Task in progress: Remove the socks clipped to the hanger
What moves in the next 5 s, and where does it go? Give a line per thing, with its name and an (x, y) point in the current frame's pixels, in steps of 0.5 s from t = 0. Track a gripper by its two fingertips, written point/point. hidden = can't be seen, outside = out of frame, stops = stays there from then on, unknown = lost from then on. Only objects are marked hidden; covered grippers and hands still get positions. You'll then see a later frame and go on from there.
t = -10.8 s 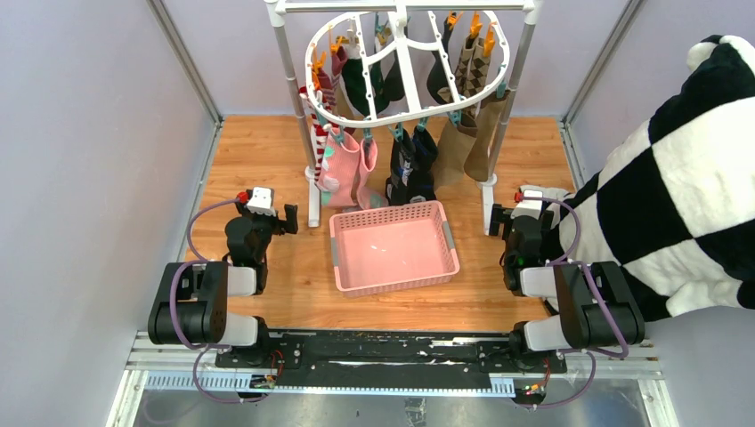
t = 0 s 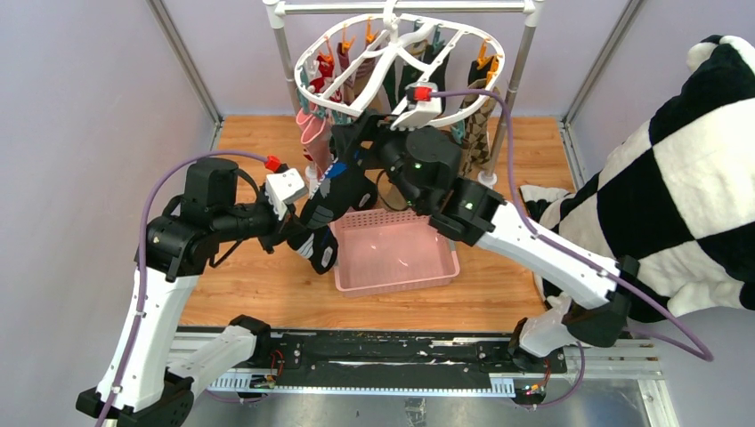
black sock with blue and white marks: (327, 212) (324, 213) (322, 214) (321, 215) (319, 214) (314, 239) (306, 249) (308, 258) (324, 268) (364, 263) (390, 259)
black sock with blue and white marks: (355, 175) hidden hidden hidden (342, 171) (337, 167) (343, 161) (351, 162) (354, 167) (350, 168) (344, 166)
left gripper: (311, 228)/(306, 238) (311, 228)/(305, 239) (310, 229)/(305, 239) (310, 229)/(304, 239) (309, 229)/(303, 239) (307, 234)/(301, 245) (303, 237)/(298, 247) (302, 246)/(297, 256) (302, 249)/(299, 261) (298, 240)/(302, 259) (294, 240)/(302, 262)
right gripper: (335, 127)/(355, 119) (329, 130)/(350, 122) (323, 132)/(346, 126) (325, 124)/(347, 121) (327, 114)/(347, 112) (335, 111)/(349, 108) (333, 161)/(347, 176) (325, 212)/(333, 252) (327, 238)/(329, 263) (374, 230)/(375, 244) (400, 230)/(403, 240)

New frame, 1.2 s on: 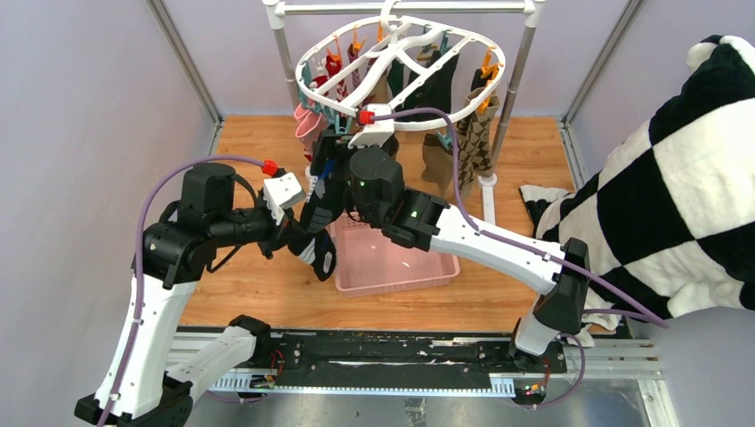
black sock with blue and white marks: (321, 215) (320, 214) (317, 224) (311, 248) (304, 251) (311, 265) (344, 266) (381, 261) (399, 257) (403, 256) (409, 260)
left gripper: (310, 229)/(304, 239) (310, 229)/(304, 239) (308, 231)/(302, 242) (306, 236)/(300, 247) (301, 239)/(296, 250) (302, 251)/(298, 261) (300, 245)/(301, 260) (296, 238)/(303, 259) (293, 243)/(301, 264) (297, 239)/(302, 262) (299, 234)/(302, 258)
right gripper: (320, 133)/(343, 127) (326, 119)/(348, 117) (330, 112)/(348, 110) (336, 124)/(350, 125) (329, 191)/(343, 219) (319, 231)/(323, 271) (350, 234)/(351, 253) (393, 227)/(394, 238) (408, 233)/(412, 243) (412, 233)/(417, 244) (430, 231)/(437, 239)

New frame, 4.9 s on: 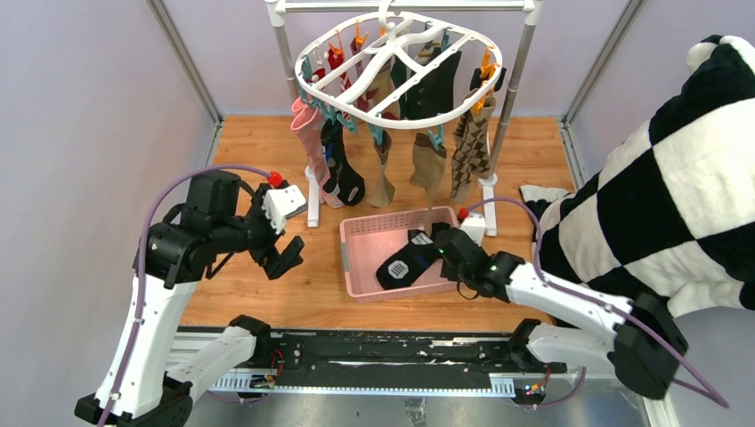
black sock with blue and white marks: (340, 164) (340, 164) (342, 164) (339, 164) (337, 171) (333, 190) (330, 206) (337, 206) (337, 195) stops
left gripper: (300, 236)/(302, 259) (296, 220)/(300, 248) (267, 174)/(287, 212) (263, 171)/(288, 209) (270, 175)/(292, 211) (290, 188)/(305, 221) (310, 199)/(317, 231) (322, 208)/(326, 233) (327, 211)/(326, 222) (331, 217)/(329, 226) (332, 219)/(329, 227)
right gripper: (432, 230)/(440, 237) (412, 235)/(418, 257) (297, 208)/(350, 177) (312, 171)/(354, 158) (327, 169)/(337, 167) (326, 193)/(331, 196) (324, 213)/(326, 221) (328, 210)/(330, 217) (355, 199)/(347, 213) (339, 177)/(364, 162) (328, 152)/(359, 135)

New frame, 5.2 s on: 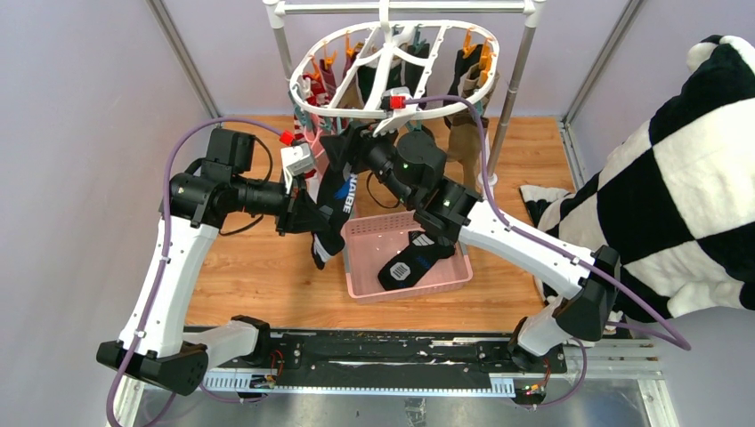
black sock with blue and white marks: (334, 201) (332, 201) (331, 201) (329, 201) (328, 204) (325, 214) (322, 225) (321, 228) (317, 231) (315, 241) (340, 242)
left gripper: (332, 219)/(329, 228) (331, 220)/(328, 228) (329, 221)/(327, 229) (328, 222)/(326, 230) (326, 226)/(323, 234) (322, 234)/(319, 242) (320, 235)/(318, 244) (320, 235)/(317, 244) (316, 237)/(314, 247) (319, 238)/(316, 247) (314, 231)/(318, 250)
right gripper: (323, 139)/(355, 124) (323, 133)/(356, 119) (323, 127)/(358, 115) (325, 122)/(361, 111) (328, 120)/(359, 112) (332, 141)/(355, 132) (342, 188)/(366, 170) (346, 248)/(363, 207) (328, 262)/(339, 203) (315, 261)/(321, 226) (338, 248)/(342, 232)

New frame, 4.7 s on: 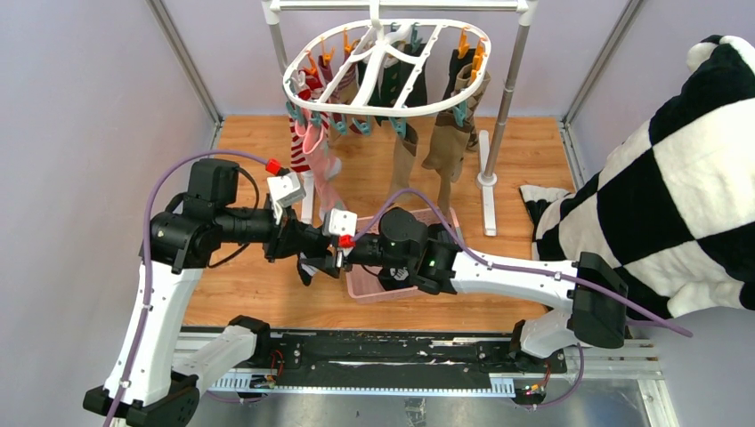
black sock with blue and white marks: (315, 245) (358, 240) (397, 240) (415, 247) (420, 251) (422, 252) (423, 250) (420, 250) (417, 254) (414, 257) (411, 260)
left gripper: (321, 237)/(319, 247) (308, 226)/(317, 253) (302, 216)/(315, 253) (297, 202)/(309, 237) (285, 180)/(301, 218) (283, 180)/(300, 218) (283, 180)/(301, 218) (281, 179)/(299, 216) (272, 176)/(293, 214) (263, 173)/(286, 212) (254, 170)/(280, 210)
right gripper: (311, 259)/(315, 241) (358, 240)/(362, 227) (399, 233)/(402, 221) (419, 246)/(420, 229) (431, 249)/(426, 232) (436, 253)/(423, 233) (453, 256)/(451, 231) (444, 256)/(445, 231) (407, 241)/(422, 216) (369, 226)/(398, 200) (332, 211)/(374, 184)

